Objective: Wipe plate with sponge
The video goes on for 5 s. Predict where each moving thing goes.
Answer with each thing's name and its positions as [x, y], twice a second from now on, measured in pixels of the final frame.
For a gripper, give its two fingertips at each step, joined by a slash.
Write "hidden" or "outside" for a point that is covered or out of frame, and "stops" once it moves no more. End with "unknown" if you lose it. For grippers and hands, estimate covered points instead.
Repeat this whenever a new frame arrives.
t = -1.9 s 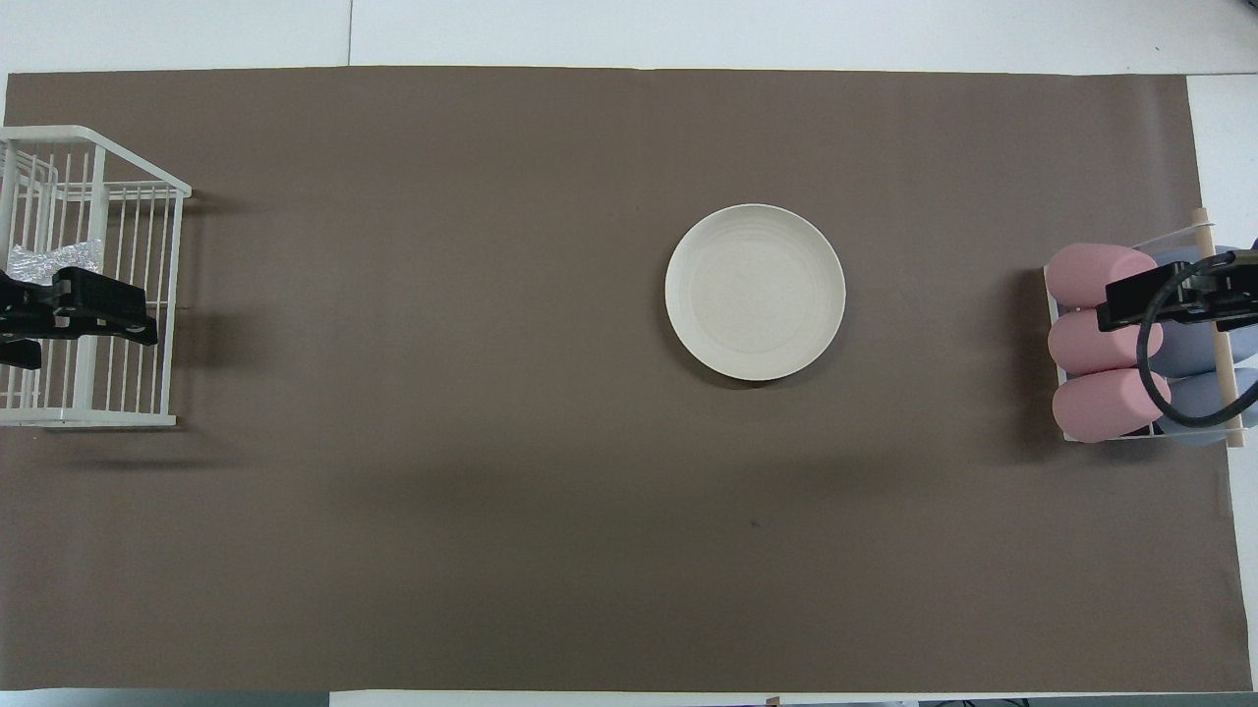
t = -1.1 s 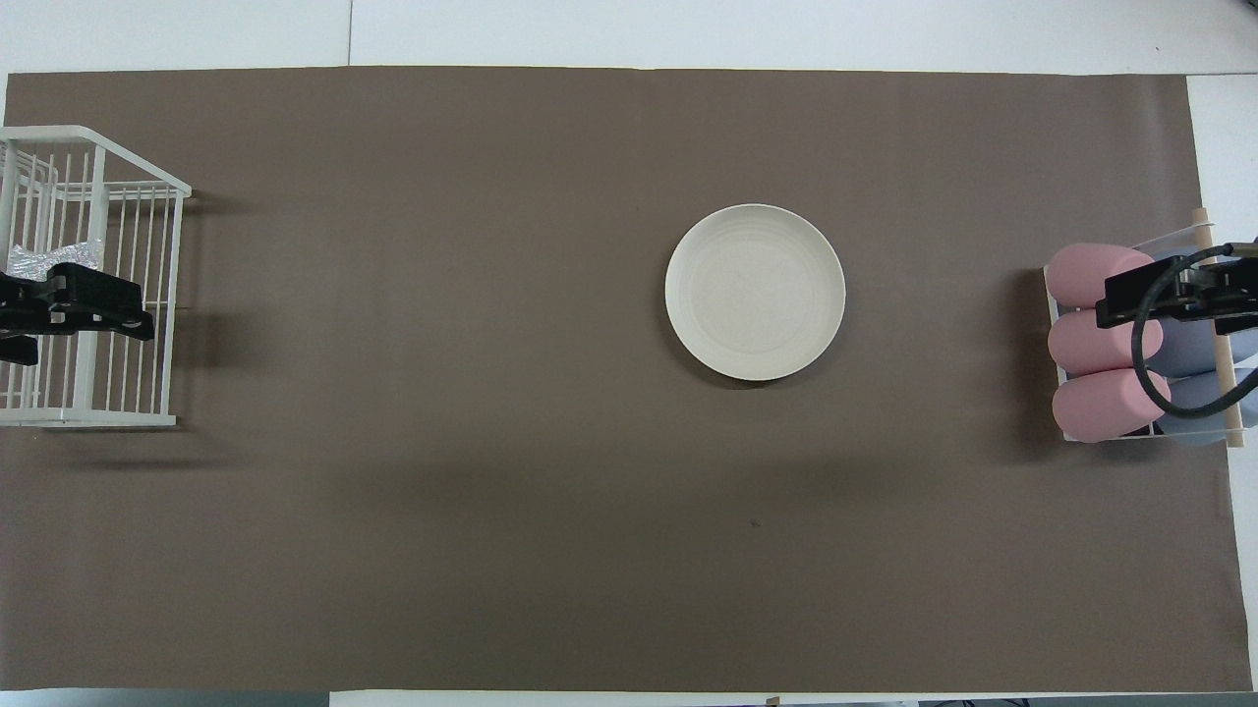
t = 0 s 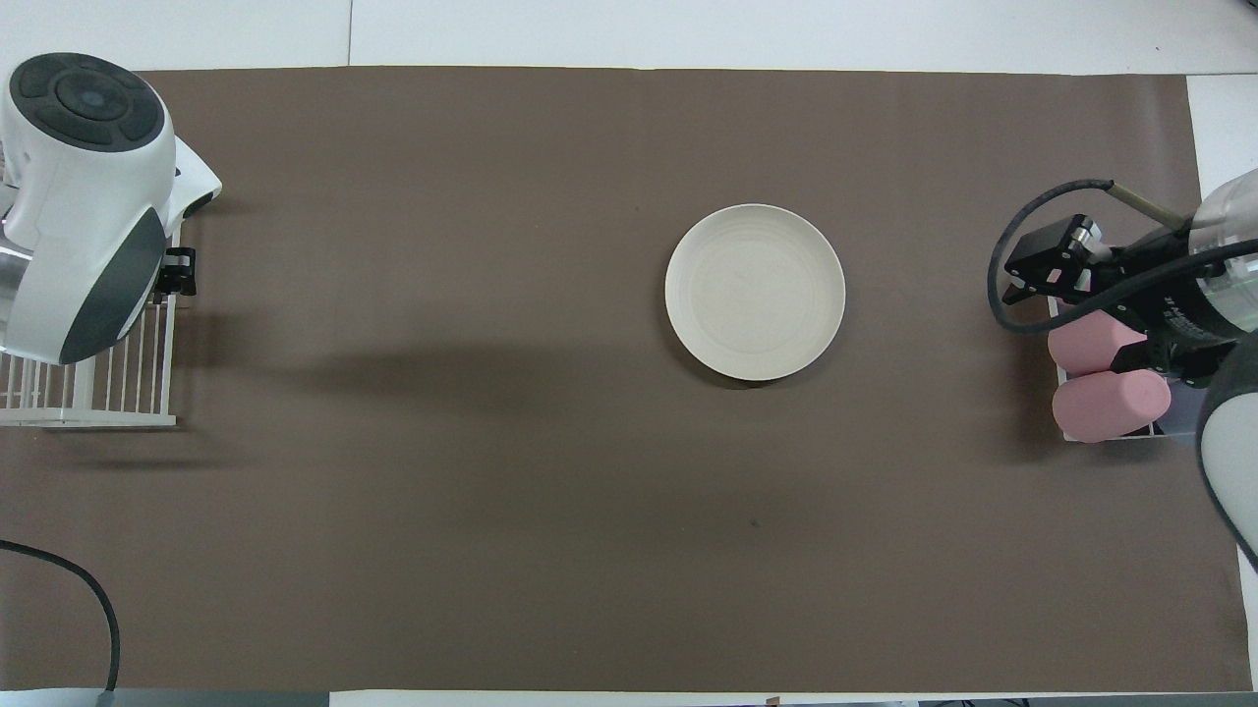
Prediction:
silver mesh sponge: hidden hidden hidden hidden hidden [122, 302] [161, 295] [271, 308] [413, 365] [514, 400] [564, 412]
robot's left gripper: [149, 294]/[36, 285] [132, 282]/[26, 264] [118, 282]/[26, 267] [75, 281]/[52, 278] [55, 269]/[52, 269] [78, 264]/[75, 264] [171, 265]/[169, 266] [244, 262]/[244, 264] [371, 356]/[370, 358] [463, 402]/[463, 403] [529, 408]/[529, 408]
robot's right gripper: [1113, 354]/[1013, 291] [1009, 393]/[952, 293] [971, 407]/[924, 301] [971, 410]/[925, 305] [943, 403]/[897, 298] [855, 382]/[814, 275] [802, 400]/[760, 294] [801, 400]/[760, 294] [799, 401]/[760, 297] [790, 400]/[757, 294] [683, 446]/[666, 340]

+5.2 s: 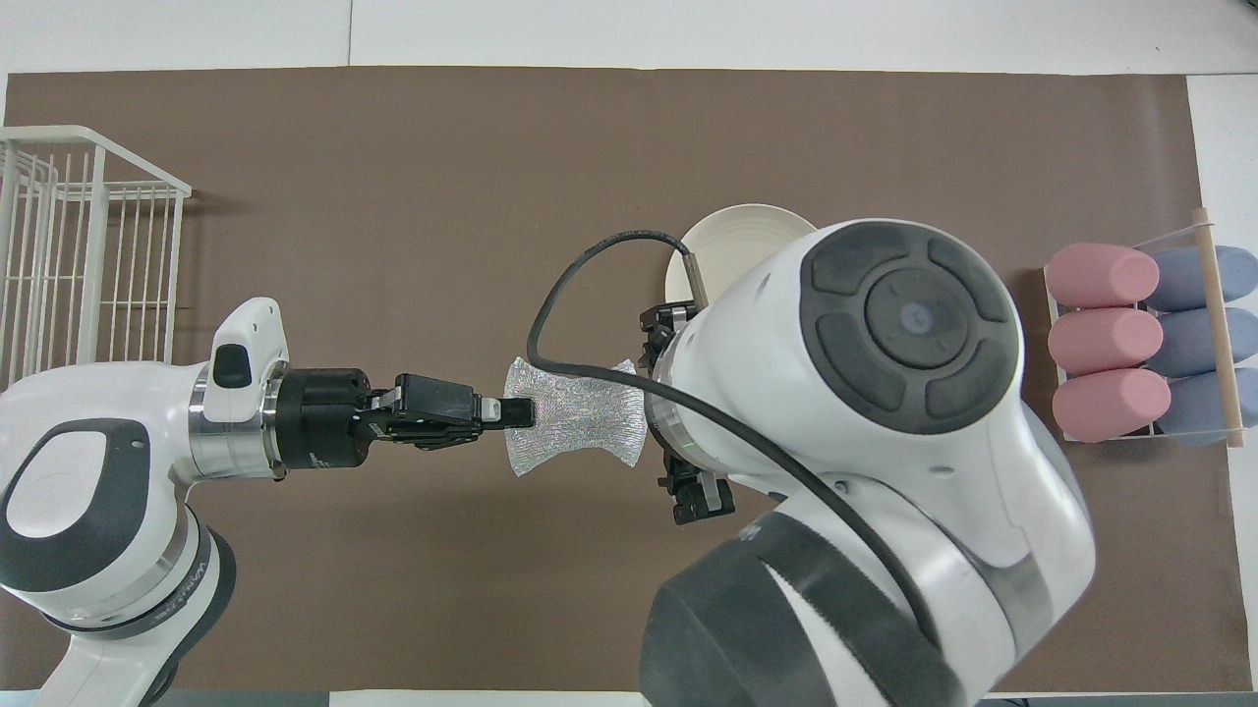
silver mesh sponge: [576, 414] [572, 415] [572, 417] [570, 421] [593, 405] [658, 353] [718, 318] [749, 316] [754, 318] [724, 327] [734, 326]
robot's left gripper: [526, 408]/[526, 408] [525, 409]/[525, 409] [525, 410]/[525, 411] [524, 413]/[524, 414] [520, 430]/[518, 439] [439, 425]/[416, 446] [349, 409]/[309, 428] [318, 424]/[264, 437] [296, 421]/[234, 432] [290, 413]/[225, 427] [290, 407]/[226, 422]
robot's right gripper: [671, 474]/[651, 368] [626, 470]/[606, 367] [618, 468]/[601, 372] [593, 436]/[591, 422] [595, 433]/[594, 425] [705, 328]/[704, 322] [740, 311]/[738, 306] [752, 308]/[750, 304] [767, 306]/[765, 302] [742, 316]/[740, 312] [767, 307]/[764, 303]

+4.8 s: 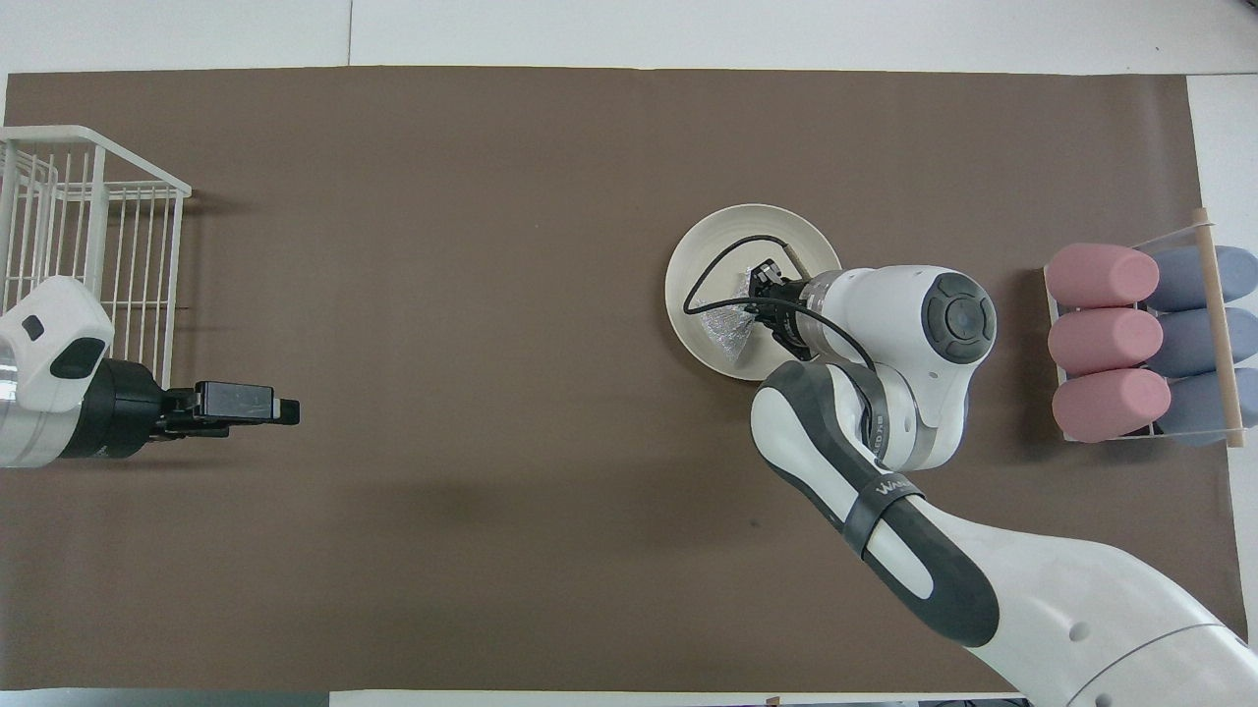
silver mesh sponge: [739, 324] [726, 328] [701, 312] [677, 312] [621, 353] [593, 364] [574, 367] [571, 367] [575, 364] [578, 365] [567, 370]
robot's left gripper: [291, 409]/[226, 423] [290, 404]/[225, 419] [291, 402]/[226, 417] [293, 397]/[229, 419] [340, 355]/[306, 397] [411, 295]/[402, 354] [490, 283]/[475, 341] [527, 305]/[509, 354] [533, 334]/[533, 336] [535, 335]/[534, 337] [502, 339]/[501, 341]
robot's right gripper: [767, 307]/[764, 303] [739, 319]/[736, 315] [719, 310]/[717, 306] [719, 289]/[716, 283] [655, 347]/[653, 340] [595, 369]/[594, 362] [600, 365]/[598, 358] [602, 363]/[600, 356] [606, 359]/[604, 352] [619, 370]/[608, 326] [761, 349]/[703, 260]

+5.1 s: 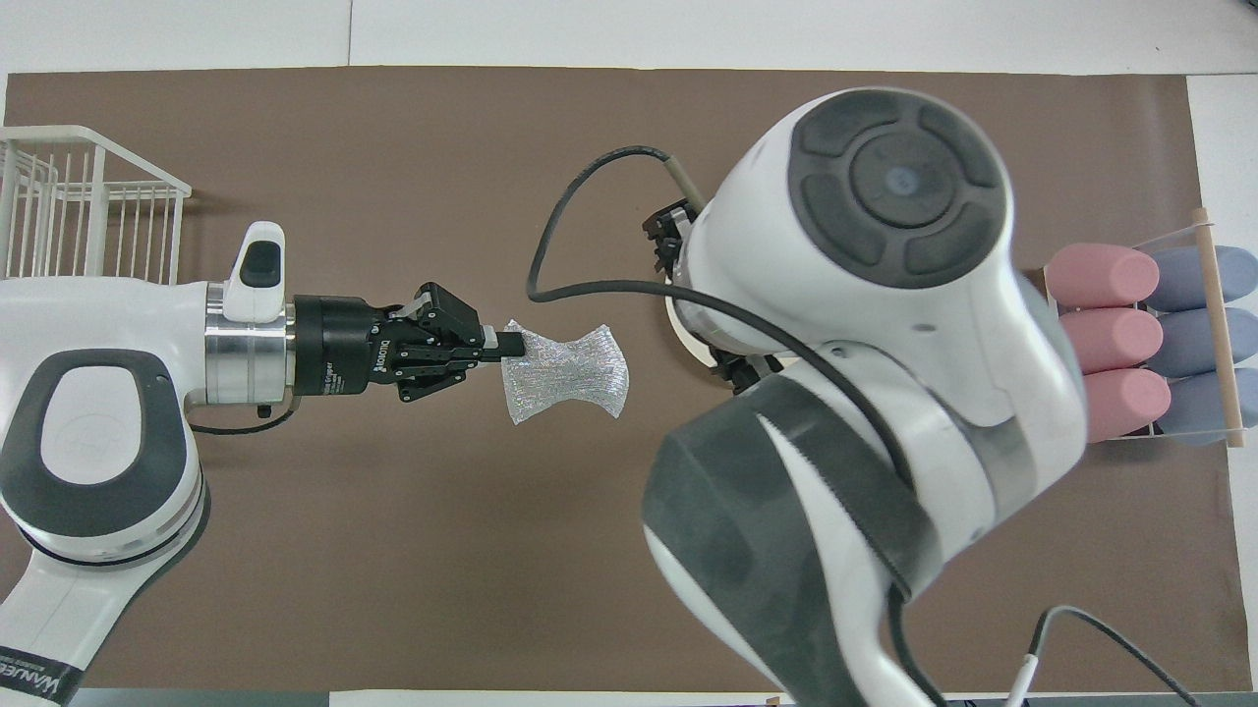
silver mesh sponge: [564, 371] [418, 348] [286, 365] [167, 366] [56, 354] hidden hidden hidden hidden hidden hidden
robot's left gripper: [479, 334]/[478, 335] [376, 319]/[375, 320] [257, 328]/[255, 329] [126, 324]/[122, 325] [13, 301]/[9, 301] [19, 284]/[16, 283] [53, 295]/[50, 294] [70, 315]/[67, 315] [92, 318]/[43, 312] [120, 313]/[10, 303] [110, 295]/outside
robot's right gripper: [814, 336]/[745, 253] [1046, 282]/[940, 246] [1137, 294]/[1022, 288] [1217, 313]/[1105, 313] [1213, 319]/[1103, 321] [1201, 324]/[1092, 322] stops

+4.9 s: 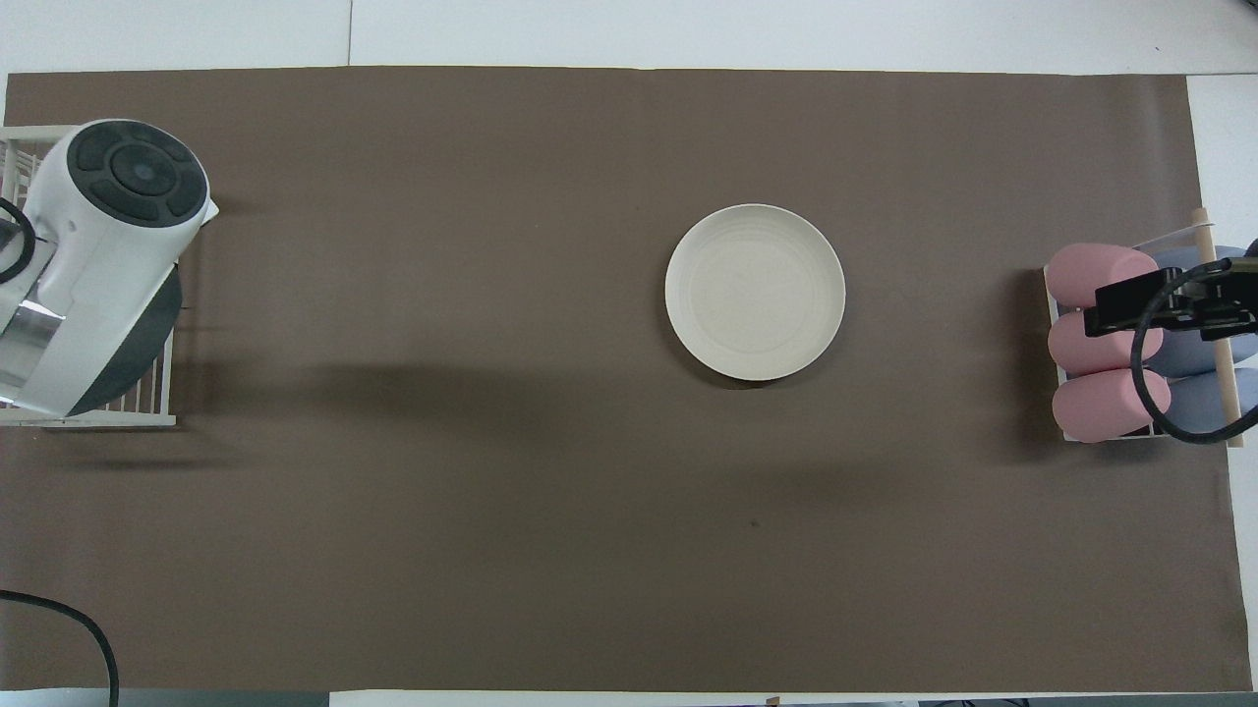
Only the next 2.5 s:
robot's left gripper: [114, 296]/outside [80, 300]/outside [126, 316]/[8, 338] [121, 345]/[2, 370] [150, 344]/[35, 361] [155, 343]/[42, 359]

